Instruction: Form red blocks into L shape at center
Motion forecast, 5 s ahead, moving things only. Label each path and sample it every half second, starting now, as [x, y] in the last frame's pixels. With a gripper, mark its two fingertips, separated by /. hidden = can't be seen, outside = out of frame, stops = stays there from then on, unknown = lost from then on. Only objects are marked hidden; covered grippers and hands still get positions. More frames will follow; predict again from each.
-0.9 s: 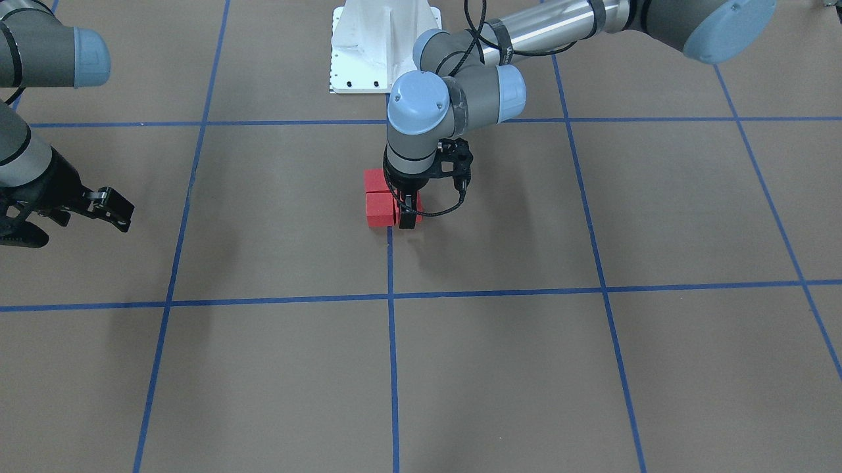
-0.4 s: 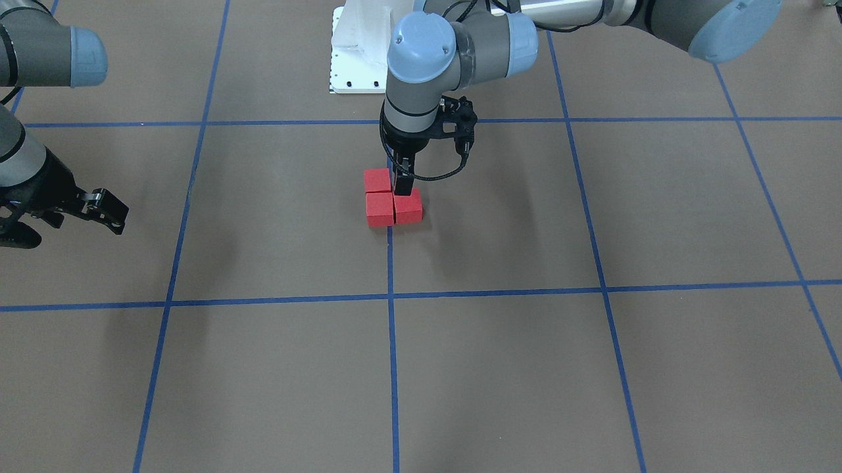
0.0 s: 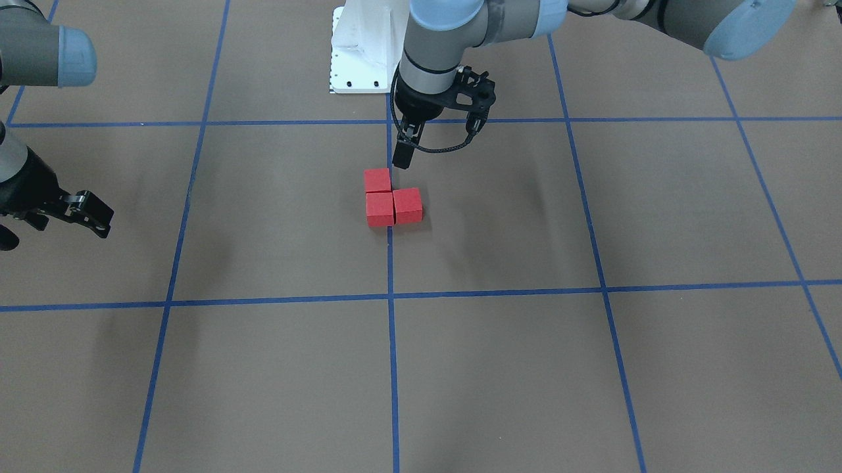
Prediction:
robot's left gripper: [415, 127]/[401, 166] [499, 124]/[460, 145] [622, 170]/[569, 179] [734, 205]/[674, 206] outside/[804, 216] outside outside outside outside outside outside
robot's right gripper: [103, 233]/[46, 226] [27, 225]/outside outside outside outside outside outside outside outside outside outside

